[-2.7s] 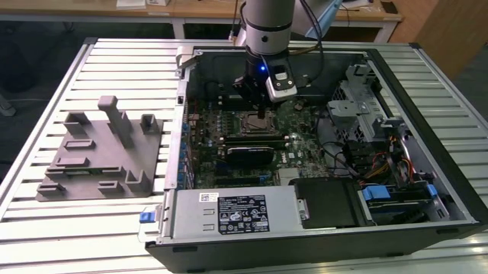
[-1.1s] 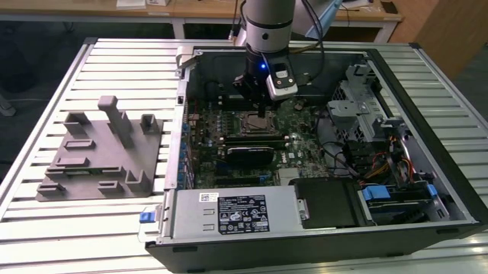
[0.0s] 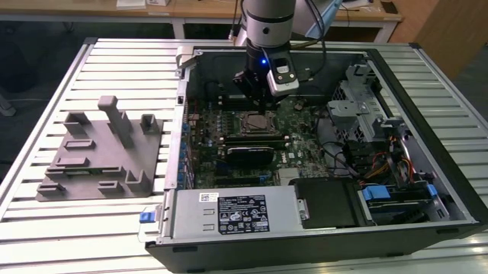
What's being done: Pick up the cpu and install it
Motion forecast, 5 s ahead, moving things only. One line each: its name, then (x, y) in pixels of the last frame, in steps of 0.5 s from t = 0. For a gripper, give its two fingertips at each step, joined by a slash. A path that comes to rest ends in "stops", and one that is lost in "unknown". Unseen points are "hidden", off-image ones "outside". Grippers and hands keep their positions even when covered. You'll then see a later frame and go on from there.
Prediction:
gripper: (263, 117)/(262, 116) (263, 117)/(263, 117) (263, 119)/(263, 119) (264, 121)/(263, 121) (264, 123)/(264, 123) (264, 125)/(264, 124) (264, 126)/(264, 126) (264, 127)/(264, 127) (263, 129)/(263, 129) stops

